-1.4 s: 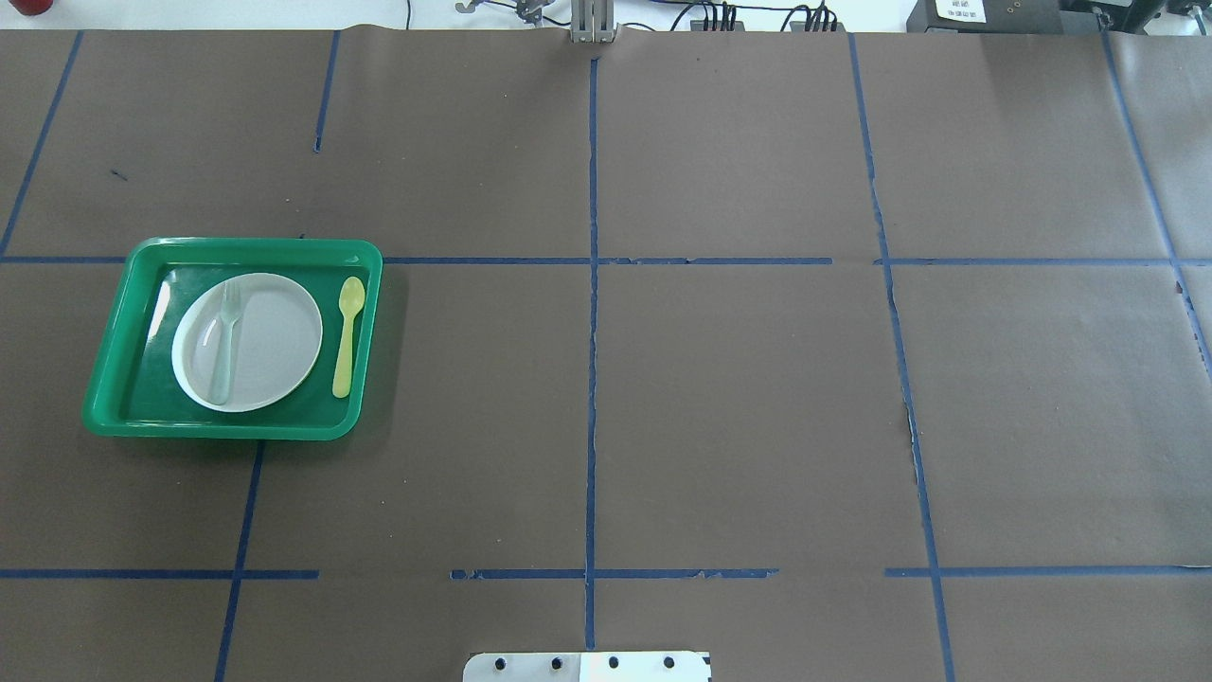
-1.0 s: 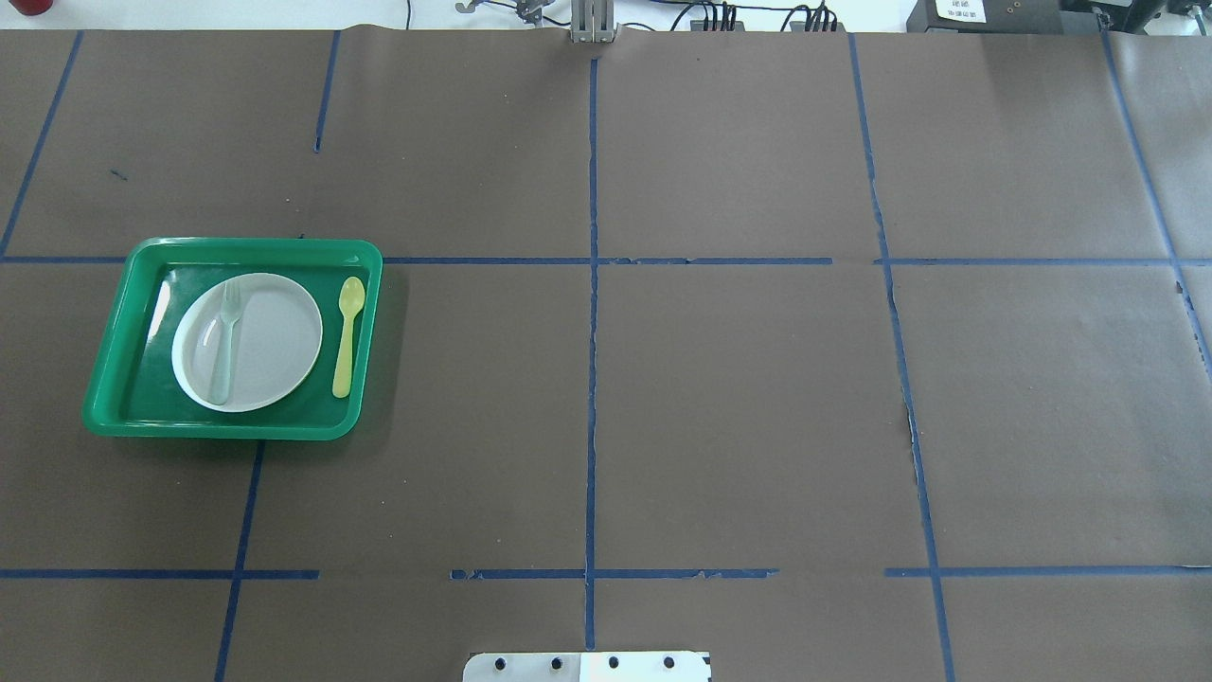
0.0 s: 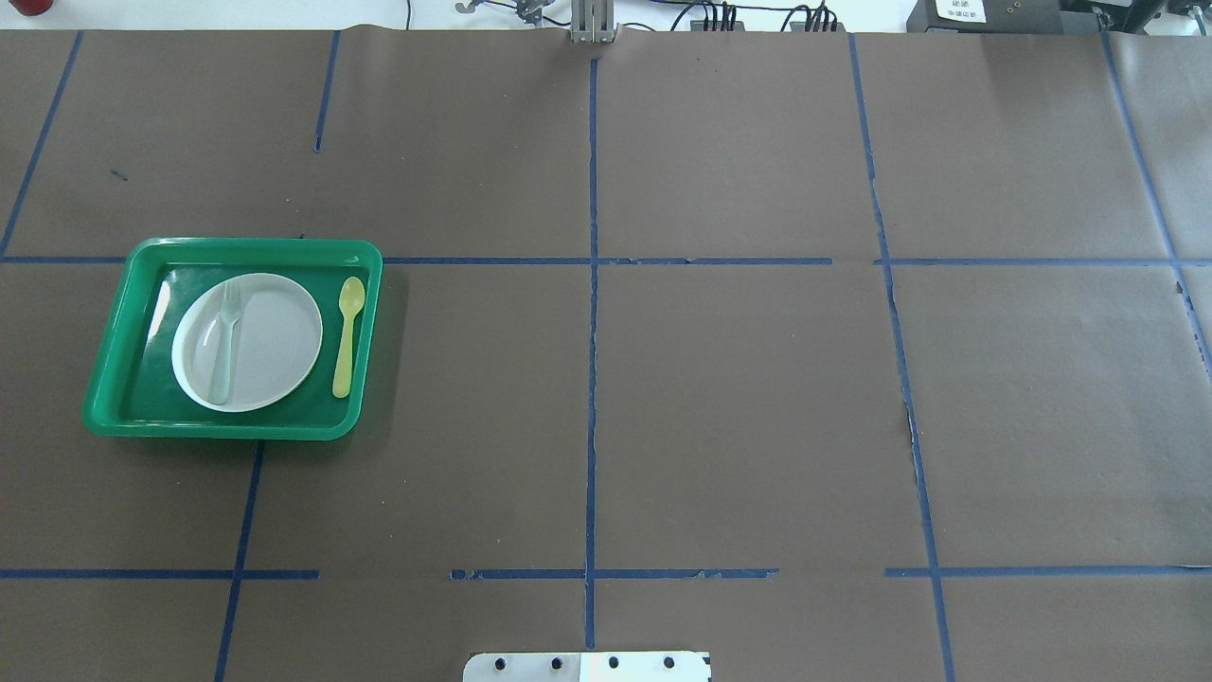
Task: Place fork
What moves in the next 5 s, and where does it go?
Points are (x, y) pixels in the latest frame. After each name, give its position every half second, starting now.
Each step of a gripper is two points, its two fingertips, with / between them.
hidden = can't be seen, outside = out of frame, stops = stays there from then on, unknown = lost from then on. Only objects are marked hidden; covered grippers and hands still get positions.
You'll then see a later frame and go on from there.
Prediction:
pale green plastic fork: (225, 341) (225, 341) (225, 341) (225, 341) (225, 341) (225, 341) (212, 334) (185, 320) (159, 305) stops
robot's left gripper: outside outside/(68, 244) (129, 303)/(203, 303) (174, 328)/(243, 330) (189, 334)/(241, 336) (198, 339)/(236, 340) (204, 343)/(232, 344) (218, 337)/(229, 337) (163, 292)/(175, 293) (134, 299)/(146, 300) (131, 302)/(144, 304)

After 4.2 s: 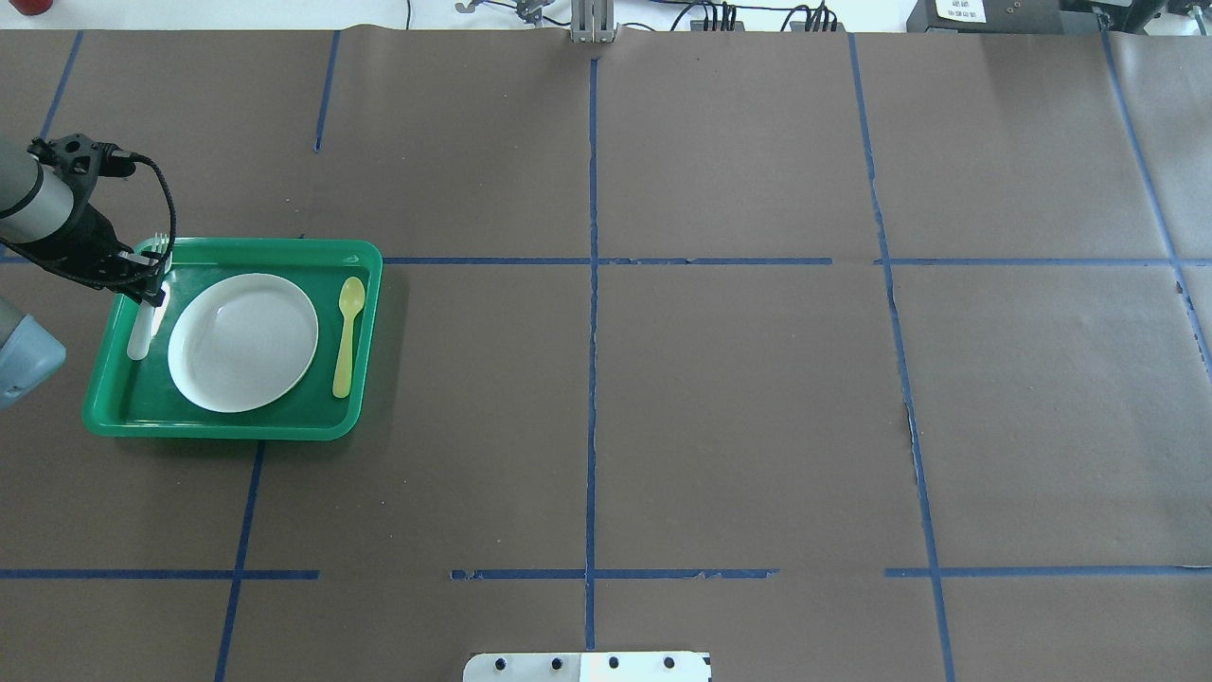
robot's left gripper: (143, 293)/(154, 294) (132, 301)/(144, 302) (122, 301)/(152, 304) (9, 235)/(76, 248) outside outside outside outside outside stops

